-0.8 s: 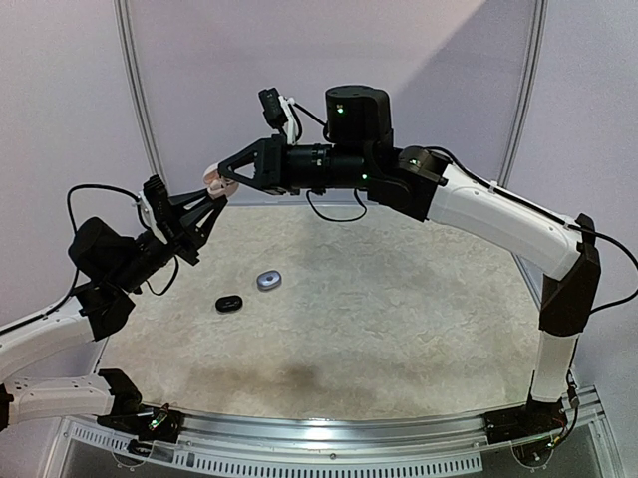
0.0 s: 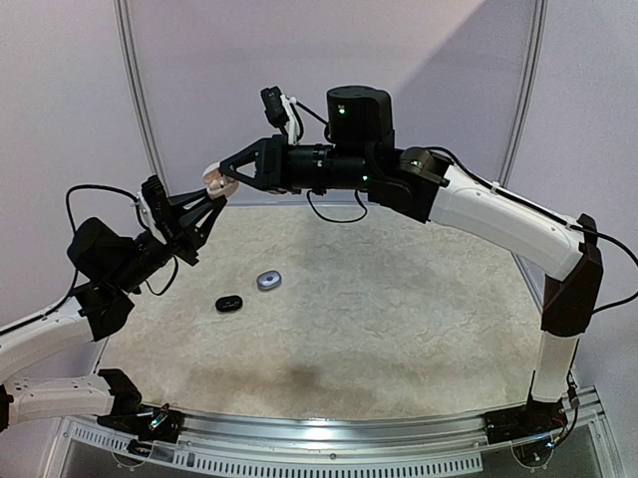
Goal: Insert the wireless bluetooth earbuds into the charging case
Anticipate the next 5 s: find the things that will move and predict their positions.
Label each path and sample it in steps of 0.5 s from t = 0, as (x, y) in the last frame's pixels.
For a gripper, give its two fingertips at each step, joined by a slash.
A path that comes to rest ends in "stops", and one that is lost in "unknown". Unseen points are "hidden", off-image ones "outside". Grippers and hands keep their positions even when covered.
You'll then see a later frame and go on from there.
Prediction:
pink earbud charging case: (220, 181) (223, 184) (225, 187) (230, 200) (227, 203) (227, 202) (228, 201) (230, 201) (235, 204) (241, 215) (248, 227)
robot's left gripper: (217, 190)/(224, 198) (219, 192)/(225, 200) (222, 196)/(227, 204) (227, 212)/(232, 217) (223, 214)/(229, 217) (223, 213)/(229, 216) (225, 212)/(230, 216) (227, 213)/(232, 217) (232, 215)/(236, 220) (244, 243)/(247, 254) (245, 236)/(249, 246)
robot's right gripper: (223, 168)/(227, 170) (226, 173)/(232, 174) (238, 178)/(247, 179) (250, 177)/(265, 178) (236, 192)/(236, 192) (226, 211)/(226, 211) (237, 203)/(237, 203) (244, 201)/(244, 201) (256, 201)/(256, 201) (251, 204)/(251, 204) (242, 221)/(242, 221)

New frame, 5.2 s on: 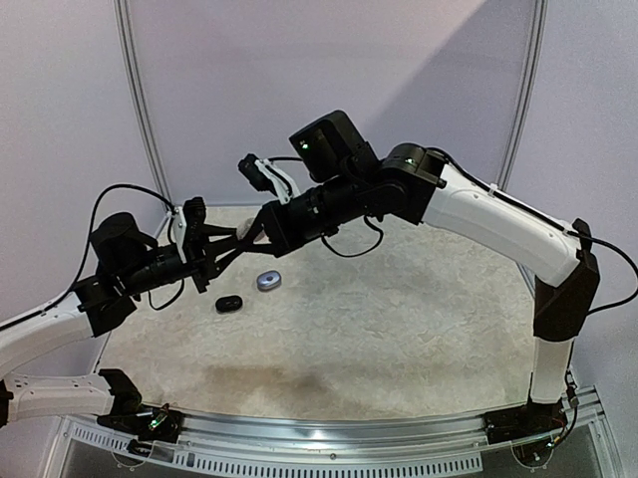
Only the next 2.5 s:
pink earbud charging case: (250, 231) (255, 240) (246, 249) (238, 266) (237, 279) (237, 279)
robot's left gripper: (245, 234)/(249, 243) (256, 258)/(260, 262) (234, 247)/(239, 245) (234, 279)/(238, 274) (213, 294)/(234, 276) (166, 245)/(194, 239)
robot's right gripper: (244, 247)/(244, 247) (342, 216)/(345, 216) (416, 268)/(451, 278) (427, 268)/(462, 280) (425, 265)/(463, 278) (485, 261)/(518, 280)

